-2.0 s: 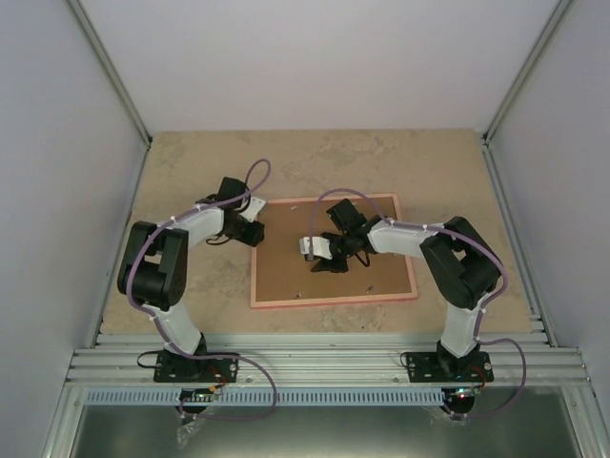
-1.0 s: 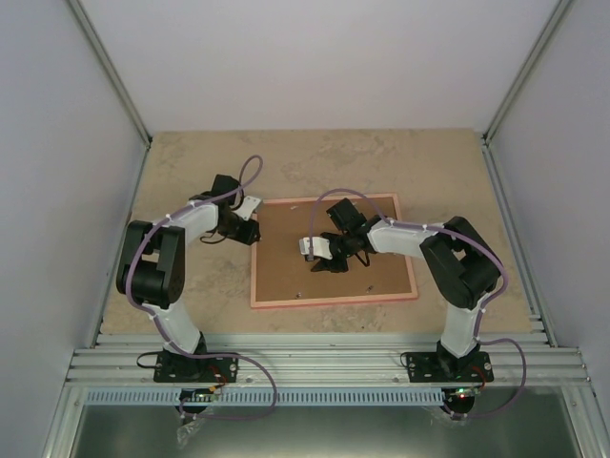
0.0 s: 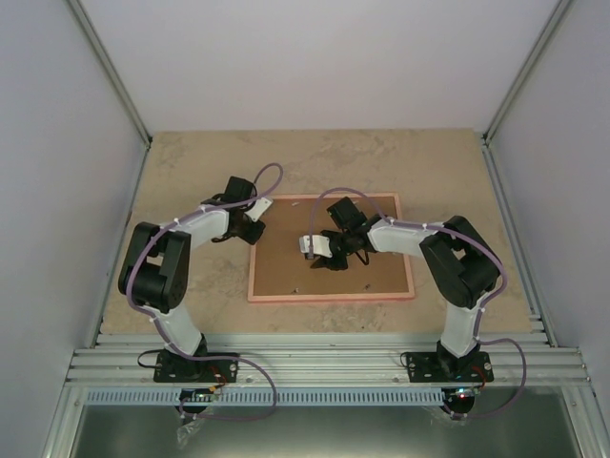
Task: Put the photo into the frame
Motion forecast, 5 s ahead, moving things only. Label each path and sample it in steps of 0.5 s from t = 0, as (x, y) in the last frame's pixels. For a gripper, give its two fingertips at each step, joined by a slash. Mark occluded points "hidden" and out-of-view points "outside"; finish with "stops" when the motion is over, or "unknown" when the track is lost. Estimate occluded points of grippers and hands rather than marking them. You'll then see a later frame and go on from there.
pink picture frame: (329, 246) (329, 246) (329, 246) (329, 246) (330, 243) (331, 243) (335, 245) (342, 248) stops
robot's left gripper: (250, 229)/(257, 233) (248, 227)/(256, 230) (250, 225)/(259, 229) (251, 230)/(259, 234) (251, 225)/(259, 230) (253, 222)/(260, 226) (256, 226)/(259, 227) (260, 228)/(268, 228) (267, 228)/(272, 229) stops
robot's right gripper: (314, 268)/(312, 258) (315, 267)/(313, 257) (315, 267)/(313, 257) (315, 267)/(314, 257) (316, 265)/(315, 256) (319, 265)/(318, 256) (328, 272)/(326, 263) (307, 247)/(307, 238) (287, 237)/(287, 230) (281, 242)/(281, 234) (278, 236)/(278, 230)

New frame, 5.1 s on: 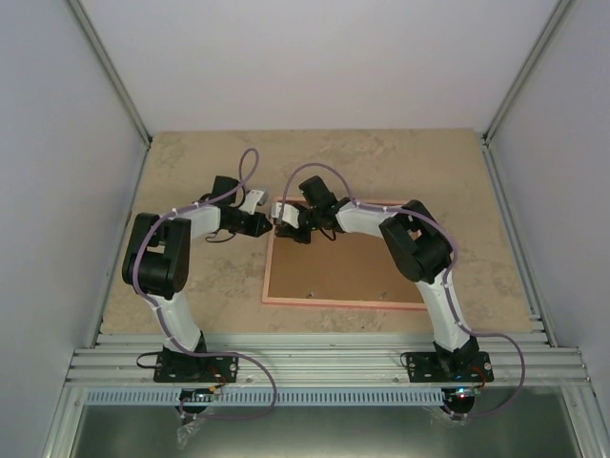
pink picture frame: (346, 250) (347, 251) (347, 249) (347, 249) (347, 249) (347, 249) (348, 244) (350, 242) (350, 241) (319, 238) (304, 237)
robot's left gripper: (270, 228)/(271, 228) (271, 228)/(272, 228) (272, 225)/(273, 226) (256, 225)/(262, 226) (287, 226)/(298, 234) (287, 235)/(297, 243) (287, 231)/(296, 238) (288, 231)/(295, 237) (288, 231)/(295, 237) (255, 226)/(262, 232) (255, 214)/(264, 224)
robot's right gripper: (278, 235)/(278, 230) (279, 236)/(279, 232) (277, 230)/(279, 226) (306, 213)/(311, 196) (396, 248)/(400, 238) (407, 269)/(411, 259) (409, 256)/(415, 247) (413, 245)/(420, 238) (423, 236)/(428, 229) (407, 236)/(416, 232) (393, 227)/(400, 228)

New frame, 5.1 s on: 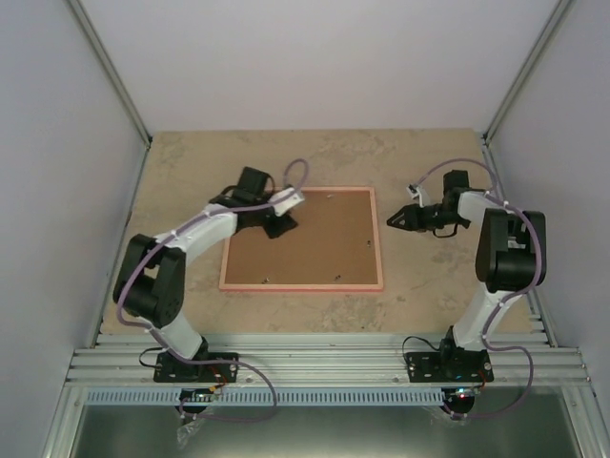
pink picture frame: (302, 237) (298, 238) (291, 240) (288, 240) stops
robot's left gripper: (289, 214)/(296, 225) (346, 237)/(349, 243) (353, 243)/(355, 247) (355, 249)/(356, 252) (349, 253)/(352, 260) (353, 249)/(355, 255) (354, 251)/(355, 254) (324, 245)/(327, 260) (292, 281)/(294, 302) (289, 283)/(292, 300) (286, 288)/(287, 301)
robot's right gripper: (388, 223)/(395, 224) (368, 228)/(374, 229) (362, 235)/(366, 236) (361, 236)/(363, 236) (361, 236)/(362, 236) (360, 236)/(361, 236) (361, 236)/(361, 236) (362, 237)/(366, 237) (354, 244)/(361, 230) (328, 295)/(325, 273) (329, 302)/(326, 277)

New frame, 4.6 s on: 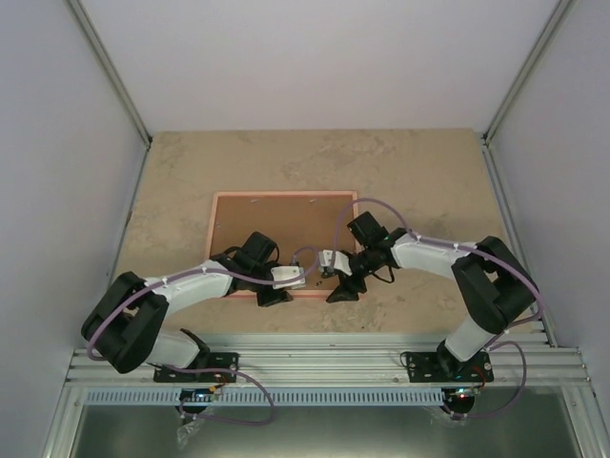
pink picture frame: (285, 241) (285, 241) (285, 240) (284, 239) (284, 239) (284, 239) (286, 238) (288, 237) (288, 237) (293, 241) (301, 247)
robot's left gripper: (289, 284)/(292, 299) (285, 288)/(287, 301) (289, 285)/(291, 295) (292, 284)/(293, 293) (292, 282)/(294, 291) (266, 264)/(273, 281) (239, 287)/(248, 306) (248, 277)/(253, 296) (253, 285)/(253, 293) (254, 285)/(255, 300) (251, 231)/(263, 249)
robot's right gripper: (328, 300)/(323, 277) (329, 302)/(326, 277) (325, 303)/(320, 279) (325, 296)/(321, 281) (325, 291)/(323, 284) (326, 290)/(325, 284) (327, 289)/(327, 283) (328, 288)/(327, 282) (328, 288)/(327, 282) (329, 289)/(329, 283) (345, 310)/(343, 293)

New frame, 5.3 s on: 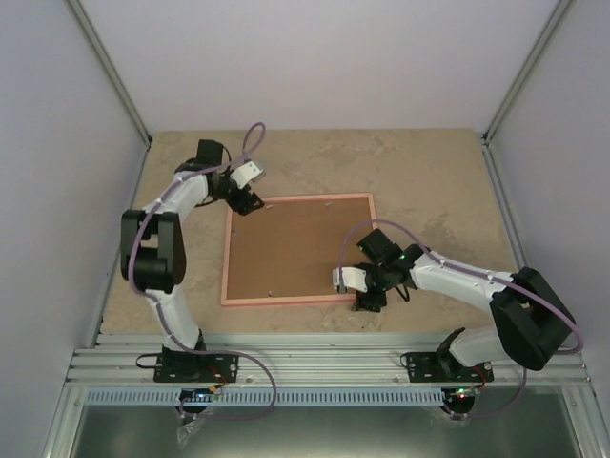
pink picture frame: (302, 247) (303, 249) (306, 256) (309, 263) stops
robot's left gripper: (250, 190)/(263, 206) (261, 197)/(269, 209) (260, 216)/(267, 226) (263, 216)/(269, 225) (263, 215)/(266, 221) (266, 215)/(268, 220) (272, 197)/(282, 212) (291, 205)/(300, 217) stops
robot's right gripper: (352, 309)/(351, 284) (331, 261)/(334, 242) (303, 224)/(307, 218) (285, 227)/(287, 224) (290, 226)/(293, 223) (290, 226)/(293, 223) (319, 206)/(327, 191) (334, 207)/(337, 188) (329, 217)/(330, 202) (326, 211)/(327, 204) (327, 208)/(327, 203)

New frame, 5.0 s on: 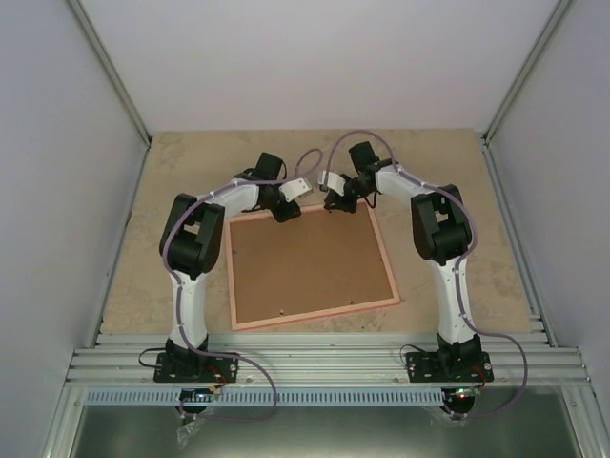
pink picture frame: (307, 261) (309, 232) (311, 225) (310, 225) (311, 218) (315, 205) (319, 202) (320, 199) (319, 184) (320, 176) (317, 210)
robot's left gripper: (292, 205)/(298, 214) (270, 185)/(283, 198) (285, 245)/(286, 267) (298, 257)/(295, 273) (305, 259)/(304, 264) (325, 236)/(325, 240) (331, 231)/(332, 234) (334, 218)/(335, 222) (225, 81)/(259, 91) (192, 86)/(232, 86) (199, 104)/(237, 103)
robot's right gripper: (327, 208)/(327, 203) (352, 192)/(354, 189) (353, 182)/(360, 171) (373, 174)/(386, 157) (381, 204)/(396, 177) (366, 269)/(367, 233) (355, 249)/(352, 223) (352, 220)/(351, 213) (342, 199)/(343, 191) (363, 156)/(366, 151) (364, 205)/(365, 208)

